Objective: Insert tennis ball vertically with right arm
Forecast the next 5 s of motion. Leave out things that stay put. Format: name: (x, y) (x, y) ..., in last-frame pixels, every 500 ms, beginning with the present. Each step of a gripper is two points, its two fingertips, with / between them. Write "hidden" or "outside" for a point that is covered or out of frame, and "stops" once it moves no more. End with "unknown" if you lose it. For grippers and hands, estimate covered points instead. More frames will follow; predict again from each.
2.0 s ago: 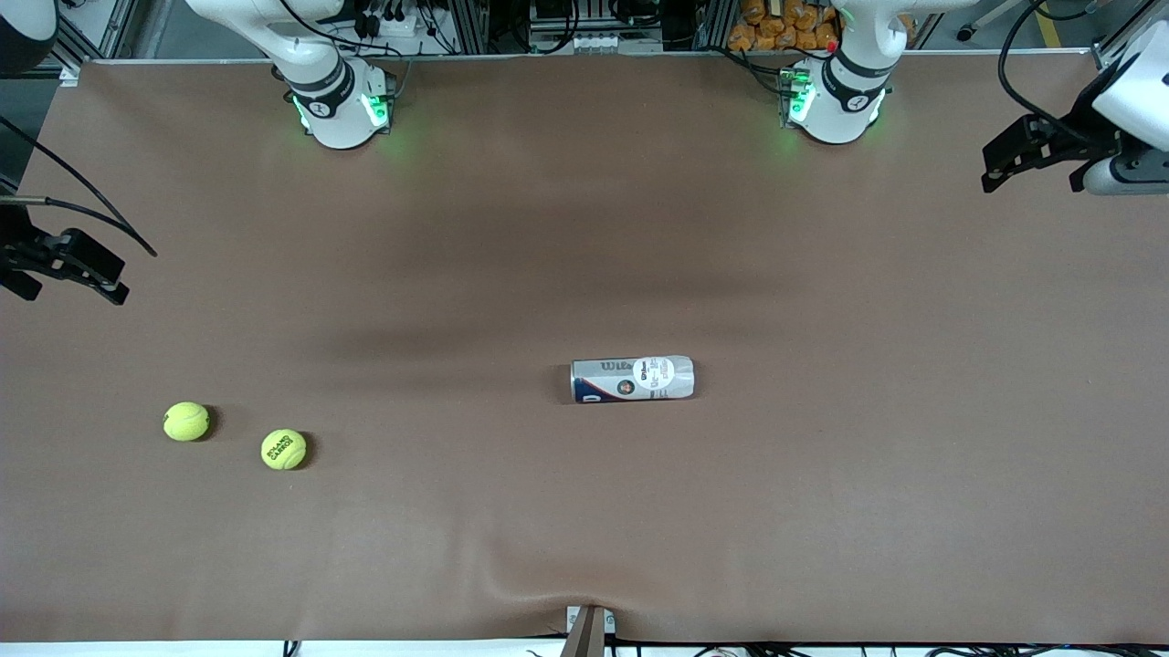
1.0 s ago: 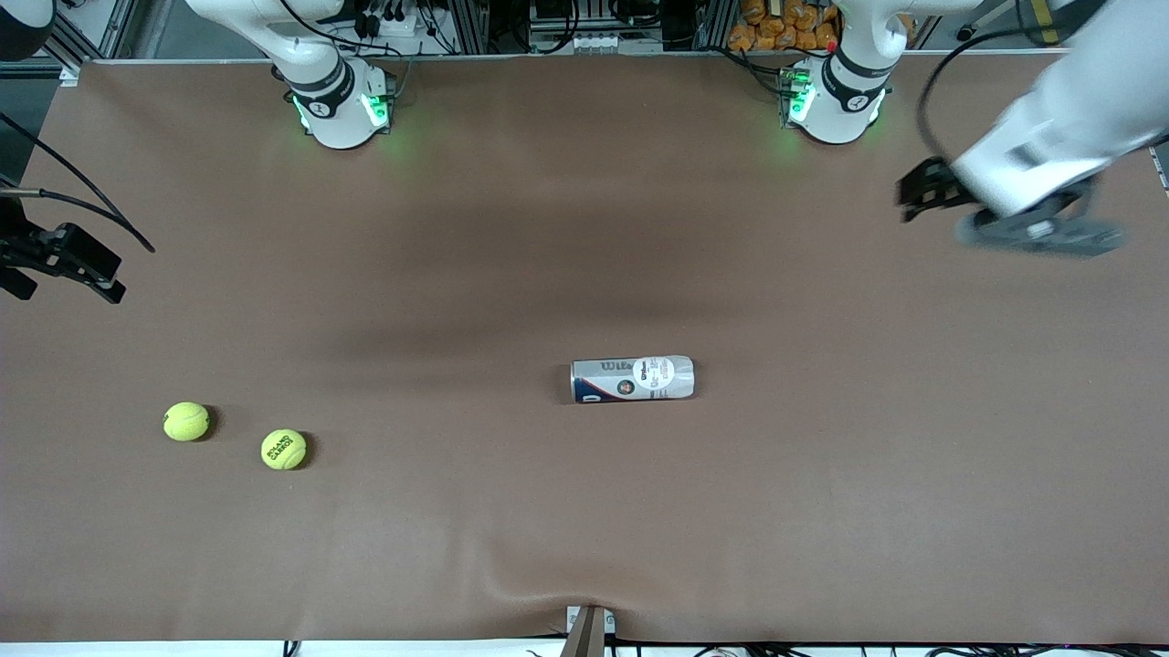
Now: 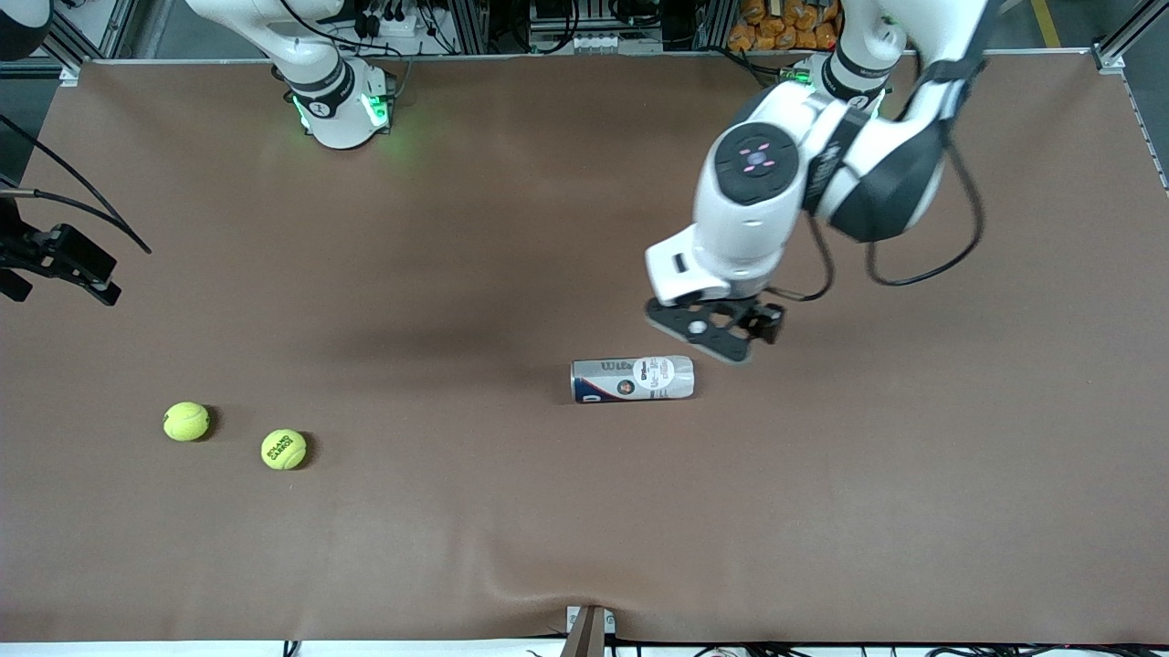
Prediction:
robot's left gripper: (687, 309)/(745, 338) (638, 320)/(682, 357) (624, 325)/(657, 366) (613, 320)/(634, 365) (613, 331)/(621, 376) (622, 340)/(624, 386) (634, 333)/(641, 378) (650, 340)/(661, 384) (656, 342)/(667, 385) (661, 344)/(672, 386) (668, 342)/(679, 385)
robot's right gripper: (31, 296)/(113, 299) (40, 295)/(122, 298) (34, 297)/(116, 303) (51, 295)/(129, 302) (116, 335)/(181, 341) (162, 394)/(218, 402) (197, 428)/(249, 436) (236, 450)/(284, 457) (251, 450)/(297, 458) (261, 452)/(305, 458) (268, 455)/(300, 459)

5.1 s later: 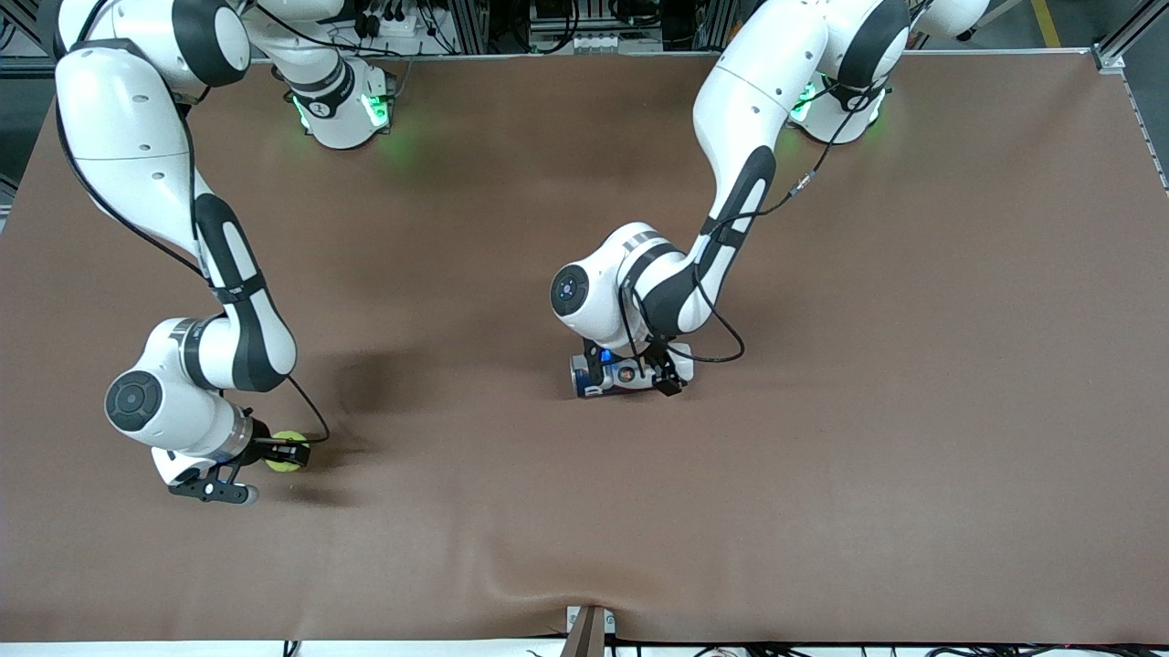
clear tennis ball can with white and blue label: (632, 374) (632, 372) (632, 370) (631, 370) (629, 369) (616, 369) (566, 375) (521, 388) (505, 390) (501, 376) (504, 365)
yellow tennis ball with black logo: (285, 451) (285, 453) (282, 455) (272, 454) (226, 440) (179, 423) (139, 400) (125, 387) stops
robot's left gripper: (670, 341)/(681, 383) (671, 337)/(684, 380) (668, 337)/(682, 378) (669, 338)/(682, 378) (671, 343)/(683, 377) (660, 345)/(671, 379) (610, 358)/(624, 393) (554, 382)/(574, 417) (530, 396)/(554, 429) (507, 384)/(534, 411) (504, 375)/(533, 399)
robot's right gripper: (269, 455)/(301, 460) (268, 457)/(301, 461) (266, 458)/(299, 463) (263, 462)/(296, 466) (228, 451)/(264, 456) (159, 433)/(199, 440) (118, 403)/(161, 411) (108, 391)/(151, 399) stops

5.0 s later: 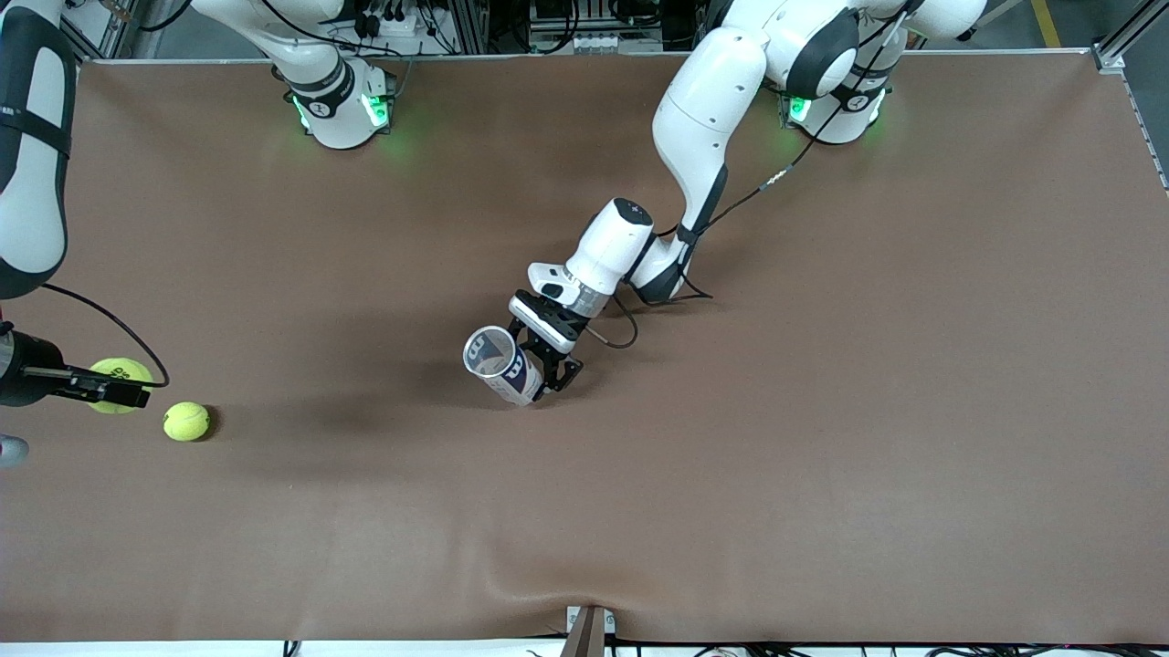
yellow tennis ball with black logo: (119, 385) (129, 385) (191, 371) (290, 354) (376, 342) (441, 345) (504, 347) (510, 352) (516, 357) (520, 363) (524, 371)
robot's right gripper: (100, 390)/(143, 399) (113, 392)/(155, 400) (175, 375)/(214, 387) (272, 357)/(311, 374) (363, 333)/(400, 352) (455, 333)/(491, 353) (483, 341)/(517, 361) (494, 339)/(529, 358) (494, 337)/(531, 357) (487, 333)/(536, 360) (451, 342)/(500, 372)

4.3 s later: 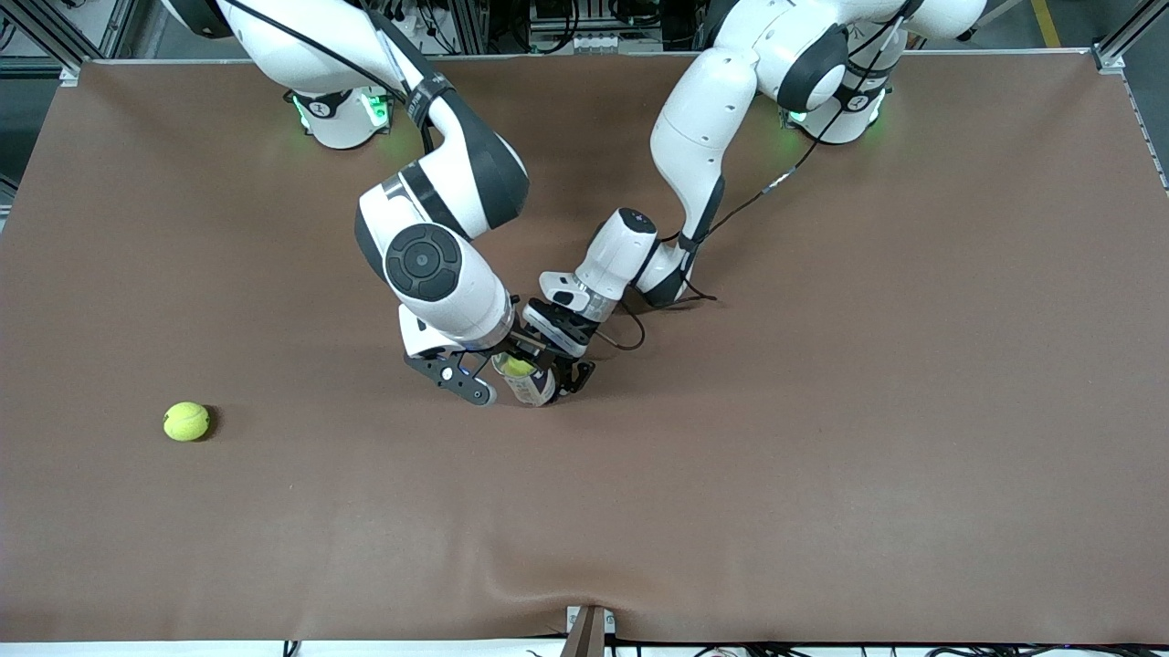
yellow tennis ball: (186, 422) (186, 422) (186, 422) (186, 422) (186, 422) (186, 422) (186, 422) (180, 422) (173, 422) (154, 412) (168, 381)
robot's right gripper: (487, 332)/(536, 359) (480, 337)/(529, 365) (382, 353)/(434, 381) (211, 390)/(266, 410) (122, 393)/(187, 403) (128, 411)/(187, 417) (122, 415)/(178, 418) (153, 422)/(205, 424) (167, 423)/(203, 424) (132, 419)/(172, 420) (147, 377)/(187, 387)

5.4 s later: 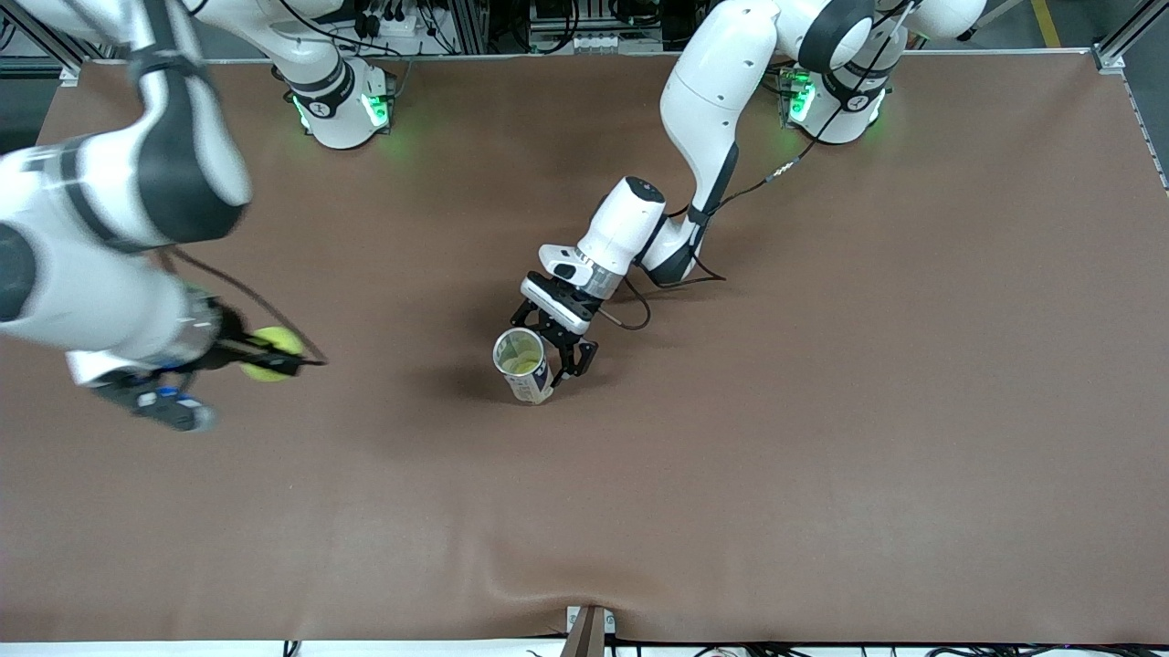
yellow tennis ball: (272, 354) (387, 336) (482, 332) (515, 346) (516, 352) (518, 360) stops
robot's left gripper: (512, 355)/(551, 386) (513, 356)/(551, 387) (514, 357)/(553, 388) (514, 357)/(553, 388) (513, 355)/(551, 386) (512, 355)/(551, 386) (509, 350)/(547, 381) (516, 344)/(554, 375) (532, 334)/(572, 365) (555, 342)/(599, 373) (587, 324)/(632, 357)
robot's right gripper: (257, 347)/(297, 363) (391, 320)/(429, 341) (480, 317)/(515, 338) (498, 328)/(533, 347) (494, 331)/(531, 352) (492, 332)/(532, 355) (445, 351)/(484, 374) (275, 354)/(327, 379) (118, 351)/(175, 379) (101, 332)/(161, 359) (87, 322)/(151, 343)

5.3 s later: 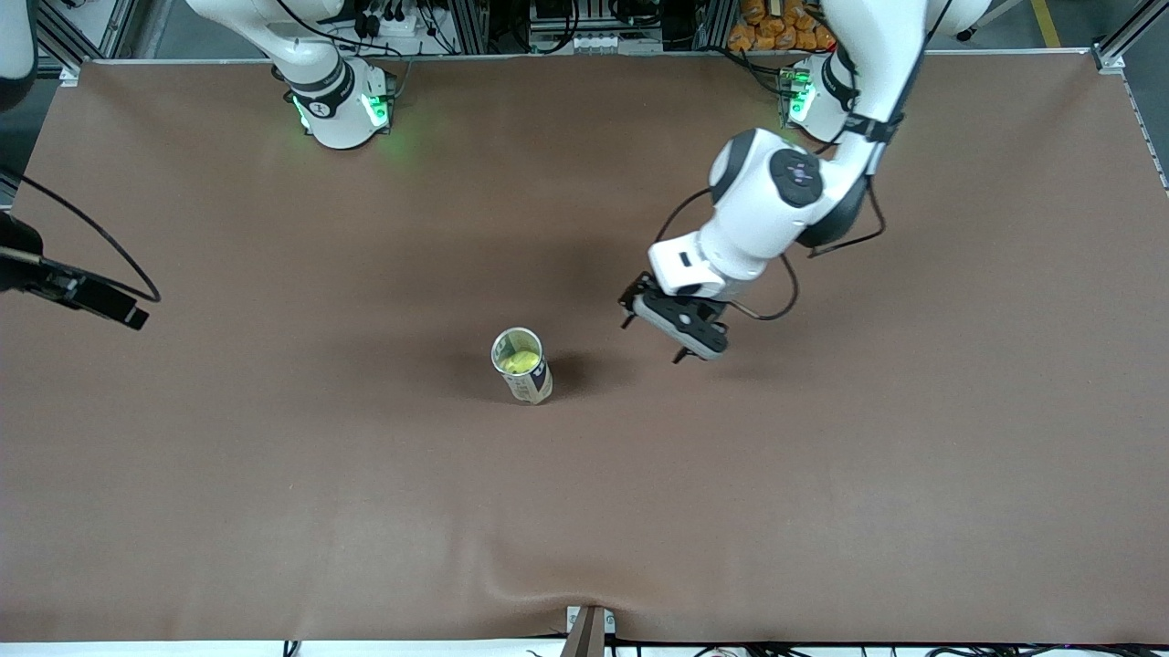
robot's left gripper: (622, 328)/(670, 359) (697, 341)/(750, 371) (768, 351)/(828, 376) (829, 330)/(895, 345) (873, 325)/(944, 337) (927, 285)/(1006, 293) (995, 241)/(1082, 245) (1003, 228)/(1085, 230) (996, 216)/(1077, 218) (976, 212)/(1055, 217) (981, 213)/(1060, 217)
robot's right gripper: (78, 301)/(142, 322) (55, 254)/(112, 284) (48, 235)/(97, 269) (81, 240)/(132, 271) (55, 241)/(120, 258) (45, 240)/(111, 256) (59, 246)/(132, 252) (64, 249)/(138, 249) (60, 247)/(132, 252) (59, 247)/(131, 253) (60, 258)/(132, 264)

